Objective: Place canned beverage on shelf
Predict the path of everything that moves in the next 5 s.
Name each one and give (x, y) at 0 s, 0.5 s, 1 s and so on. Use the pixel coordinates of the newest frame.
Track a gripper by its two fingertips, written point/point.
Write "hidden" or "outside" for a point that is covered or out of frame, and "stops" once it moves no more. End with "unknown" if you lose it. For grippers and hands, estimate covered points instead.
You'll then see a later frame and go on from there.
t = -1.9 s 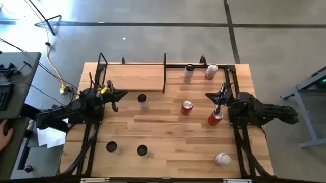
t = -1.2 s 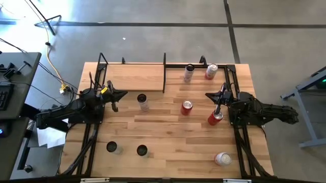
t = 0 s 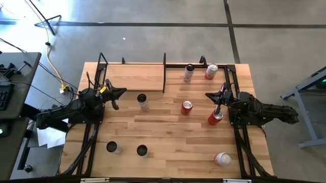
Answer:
silver can with black top: (143, 102) (143, 102) (143, 102) (143, 102) (143, 102) (143, 102) (143, 102) (136, 93) (129, 82) (124, 75) (119, 69)
robot's left gripper: (127, 89)/(127, 89) (127, 92)/(127, 92) (137, 91)/(137, 91) (141, 92)/(142, 98) (143, 93)/(146, 103) (142, 92)/(144, 102) (141, 95)/(143, 103) (141, 91)/(143, 99) (126, 75)/(128, 82) (116, 61)/(119, 68) (111, 58)/(116, 63)

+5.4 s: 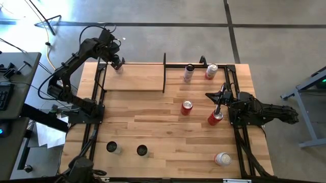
robot's left gripper: (112, 58)/(117, 63) (112, 57)/(118, 63) (111, 52)/(118, 58) (122, 52)/(128, 57) (129, 64)/(130, 65) (126, 64)/(126, 64) (121, 65)/(122, 65) (118, 67)/(118, 67) (122, 67)/(122, 67) (118, 68)/(118, 68) (114, 68)/(114, 68)

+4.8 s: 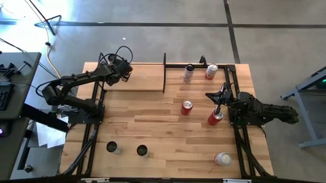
robot's left gripper: (115, 68)/(115, 68) (120, 71)/(120, 71) (120, 66)/(120, 67) (116, 67)/(116, 67) (122, 70)/(122, 71) (125, 68)/(125, 68) (121, 68)/(121, 68) (117, 69)/(117, 69) (120, 70)/(120, 70) (133, 79)/(133, 79) (150, 103)/(150, 103)

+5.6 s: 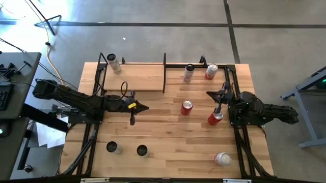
red soda can: (186, 108) (186, 108) (186, 108) (186, 108) (186, 108) (186, 108) (183, 108) (181, 108) (166, 105) (152, 102) (152, 102)
robot's left gripper: (149, 108)/(149, 108) (149, 105)/(149, 105) (148, 106)/(148, 106) (148, 106)/(148, 106) (148, 106)/(148, 106) (148, 106)/(148, 106) (148, 107)/(148, 107) (147, 107)/(147, 107) (143, 105)/(143, 105) (140, 104)/(140, 104) (140, 104)/(140, 105)
robot's right gripper: (207, 92)/(207, 92) (205, 90)/(205, 90) (189, 104)/(190, 96) (187, 108)/(187, 98) (187, 110)/(186, 99) (185, 110)/(185, 99) (185, 111)/(185, 101) (184, 110)/(184, 102) (163, 106)/(163, 97) (153, 104)/(154, 96) (150, 105)/(150, 95)

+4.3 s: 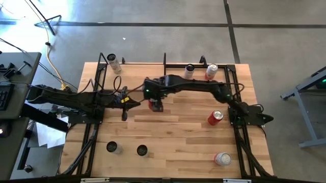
red soda can: (152, 102) (152, 101) (151, 102) (151, 102) (151, 102) (151, 102) (151, 102) (151, 102) (151, 102) (150, 101) (143, 92)
robot's left gripper: (141, 104)/(141, 104) (140, 105)/(140, 105) (140, 104)/(140, 104) (141, 104)/(141, 104) (141, 104)/(141, 104) (143, 101)/(143, 101) (149, 95)/(150, 102) (149, 91)/(151, 101) (150, 94)/(153, 103) (151, 95)/(152, 102) (147, 94)/(147, 102)
robot's right gripper: (153, 103)/(153, 95) (151, 104)/(151, 95) (148, 106)/(148, 94) (151, 102)/(150, 93) (151, 105)/(151, 105) (172, 104)/(172, 103) (177, 101)/(177, 101) stops

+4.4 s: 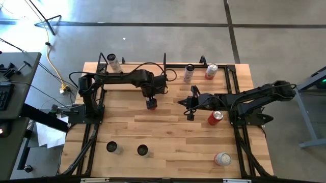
red soda can: (151, 102) (145, 94) (138, 86) (131, 78) (131, 73) (130, 68) stops
robot's left gripper: (151, 94)/(152, 103) (148, 95)/(148, 102) (138, 87)/(138, 94) (130, 70)/(131, 77) (125, 61)/(126, 68) (127, 61)/(128, 67) (128, 60)/(130, 67) (129, 60)/(130, 68) (129, 60)/(130, 67) stops

